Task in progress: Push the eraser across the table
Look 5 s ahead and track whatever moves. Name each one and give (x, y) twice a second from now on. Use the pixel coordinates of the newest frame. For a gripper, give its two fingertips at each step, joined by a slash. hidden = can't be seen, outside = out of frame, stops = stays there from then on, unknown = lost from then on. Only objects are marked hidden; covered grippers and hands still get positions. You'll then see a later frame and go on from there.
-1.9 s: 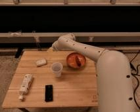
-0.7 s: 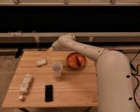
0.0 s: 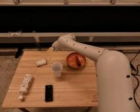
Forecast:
robot's right gripper: (55, 49)/(48, 54) (55, 49)/(48, 54) (55, 48)/(47, 54) (50, 52)/(43, 60) (43, 66)/(36, 76) (41, 82)/(33, 94) (49, 90)/(41, 102) (49, 90)/(41, 102) (46, 93)/(39, 105) (45, 98)/outside (47, 104)/outside

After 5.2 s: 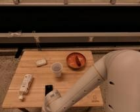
black eraser: (49, 93) (49, 91) (49, 89) hidden hidden hidden hidden (50, 79) (50, 78) (50, 78) hidden
robot's right gripper: (48, 104)/outside (50, 101)/outside (47, 94)/(41, 107) (47, 89)/(42, 101) (48, 85)/(42, 96) (48, 80)/(43, 91) (48, 79)/(43, 90) (45, 87)/(40, 99) (45, 89)/(40, 101) (48, 86)/(44, 97) (49, 82)/(45, 92)

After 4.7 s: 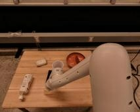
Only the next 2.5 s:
robot's right gripper: (49, 84)/(45, 95) (49, 80)/(44, 91) (49, 76)/(44, 86) (51, 73)/(47, 82) (52, 71)/(48, 80) (52, 73)/(47, 83)

